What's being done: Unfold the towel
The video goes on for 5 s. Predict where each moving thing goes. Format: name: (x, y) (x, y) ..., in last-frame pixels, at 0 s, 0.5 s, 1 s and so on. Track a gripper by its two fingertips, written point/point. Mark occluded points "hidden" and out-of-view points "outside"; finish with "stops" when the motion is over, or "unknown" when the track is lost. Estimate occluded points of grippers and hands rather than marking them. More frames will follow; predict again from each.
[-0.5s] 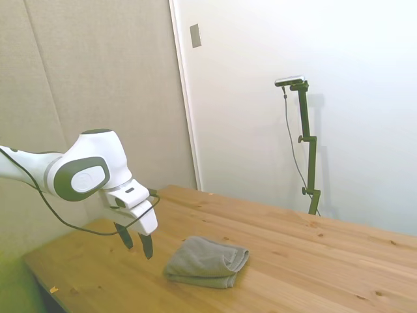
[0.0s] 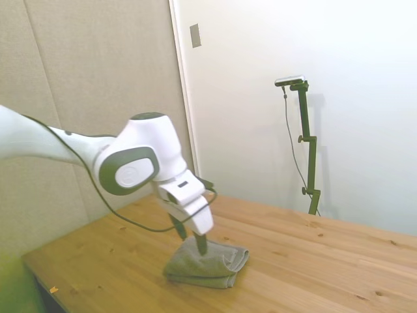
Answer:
gray towel: (206, 263) (206, 263) (206, 263) (206, 263) (206, 263) (205, 262) (202, 259) (195, 252) (191, 245) (189, 246) (187, 247)
gripper: (196, 249)/(179, 236) (242, 265)/(222, 246) (229, 272)/(209, 252) (226, 274)/(205, 253) (221, 272)/(206, 257) (215, 263)/(206, 255) (193, 239)/(193, 239) (174, 222)/(174, 222) (171, 208)/(171, 208) (164, 201)/(164, 201) (155, 211)/(155, 211)

